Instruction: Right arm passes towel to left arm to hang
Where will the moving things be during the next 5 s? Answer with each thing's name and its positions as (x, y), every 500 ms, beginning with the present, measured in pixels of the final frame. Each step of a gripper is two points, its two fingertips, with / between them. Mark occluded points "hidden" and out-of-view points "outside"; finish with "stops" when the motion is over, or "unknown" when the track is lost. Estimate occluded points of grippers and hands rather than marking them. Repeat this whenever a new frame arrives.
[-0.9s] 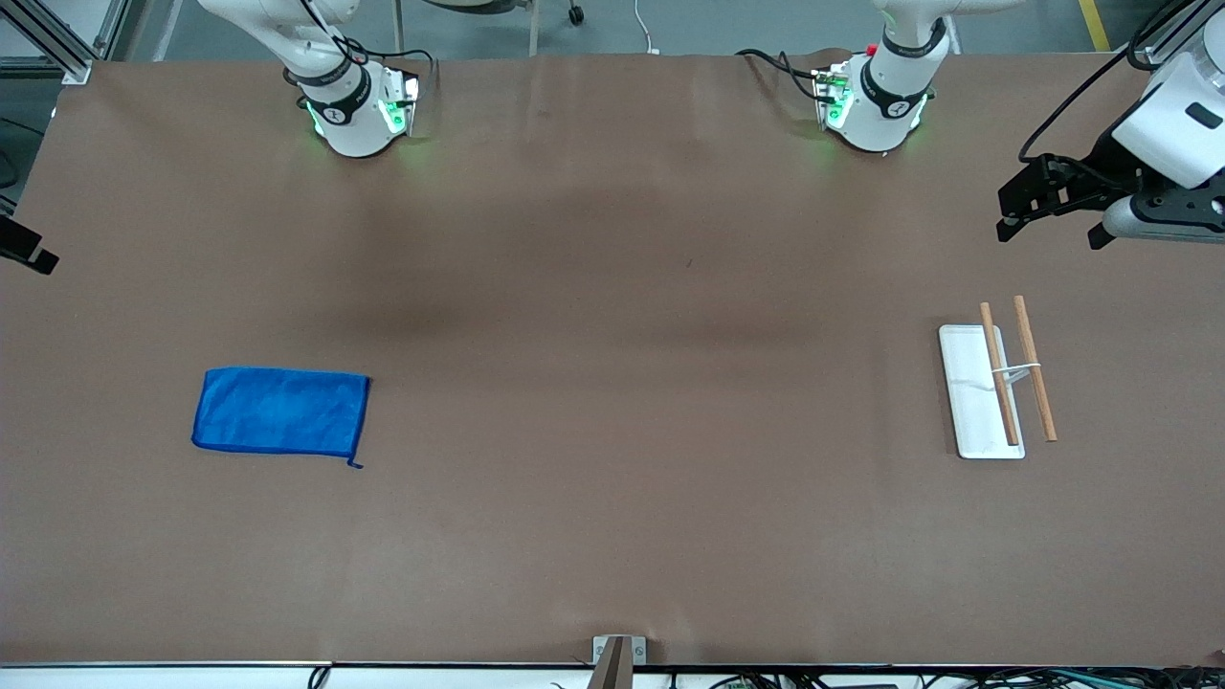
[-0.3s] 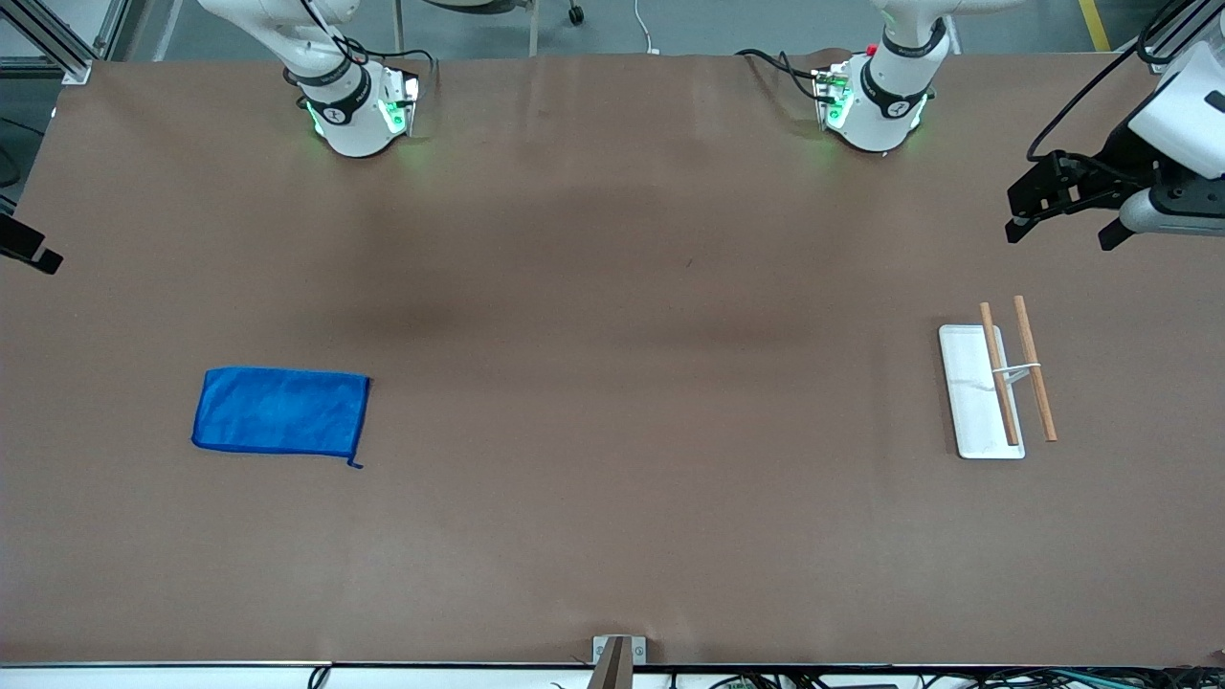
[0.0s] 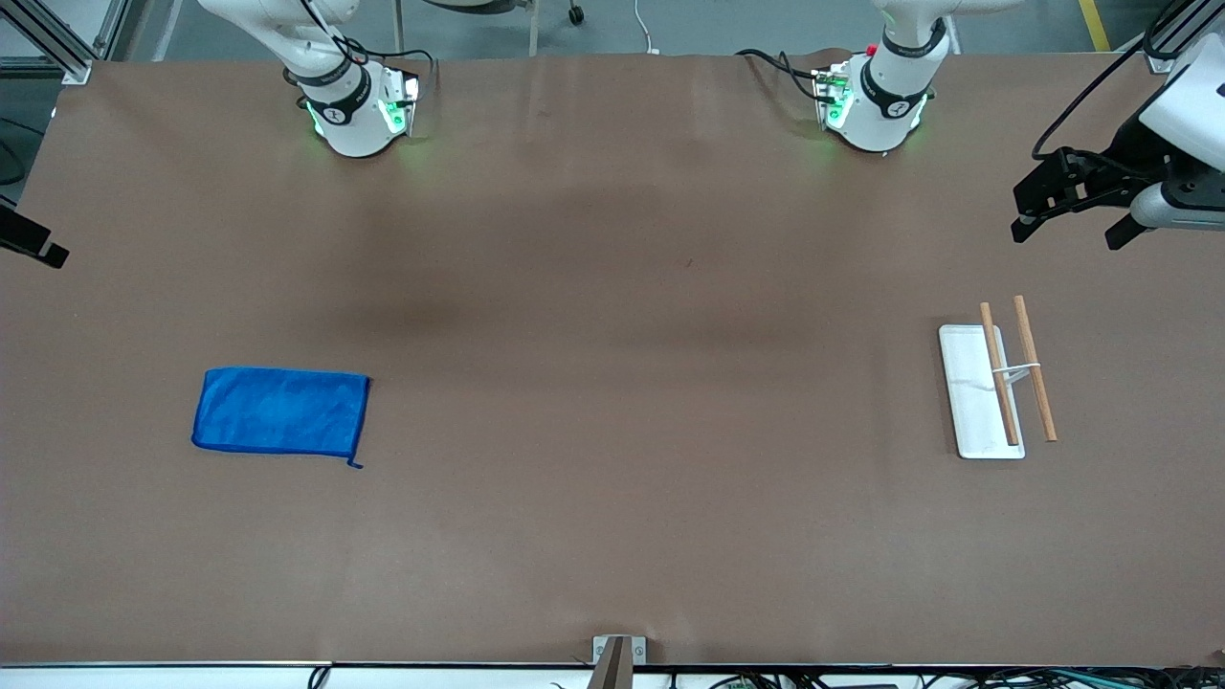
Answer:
blue towel: (281, 411) (281, 411) (281, 411) (281, 412) (280, 413) (280, 413) (289, 408) (321, 395) (443, 357) (561, 308) (648, 253)
robot's left gripper: (1019, 236)/(1104, 243) (1026, 239)/(1112, 244) (1036, 243)/(1123, 247) (1044, 244)/(1131, 248) (1045, 244)/(1132, 248) (1053, 247)/(1140, 249) (1059, 246)/(1148, 248) (1068, 247)/(1156, 249) (1048, 242)/(1133, 251) (936, 229)/(993, 252) (860, 213)/(886, 245)
robot's right gripper: outside/(66, 258) (64, 308)/(133, 320) (181, 394)/(239, 400) (230, 405)/(281, 407) (248, 409)/(291, 410) (263, 408)/(269, 408) (266, 401)/(269, 401) (294, 389)/(297, 389) (432, 358)/(434, 358) (559, 301)/(560, 300) (647, 245)/(647, 245)

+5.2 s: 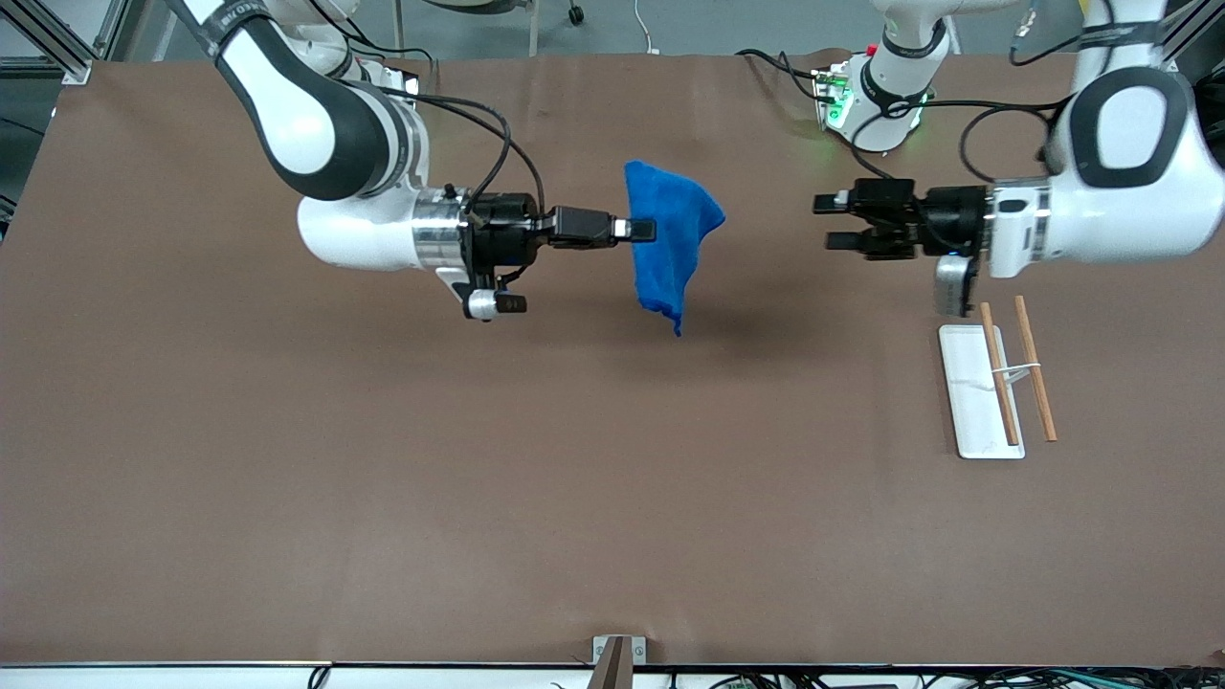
blue towel: (670, 235) (692, 215) (693, 214) (695, 219) (700, 231) (724, 298) (875, 317) (1026, 335) (1032, 344) (997, 346) (997, 346)
robot's left gripper: (820, 207)/(833, 240) (764, 195)/(759, 224) (716, 211)/(714, 234) (711, 240)/(710, 245) (722, 251)/(722, 252) (781, 284)/(781, 285) (957, 333)/(958, 333) (1098, 332)/(1099, 332) (1165, 335)/(1169, 334) (1169, 345)/(1205, 339) (1091, 356)/(1154, 349)
robot's right gripper: (665, 231)/(665, 230) (688, 205)/(688, 204) (690, 203)/(689, 202) (691, 202)/(690, 201) (691, 203)/(690, 201) (660, 239)/(659, 224) (513, 332)/(539, 316) (346, 393)/(391, 388) (137, 350)/(198, 355) (21, 253)/(97, 261) (14, 246)/(90, 255)

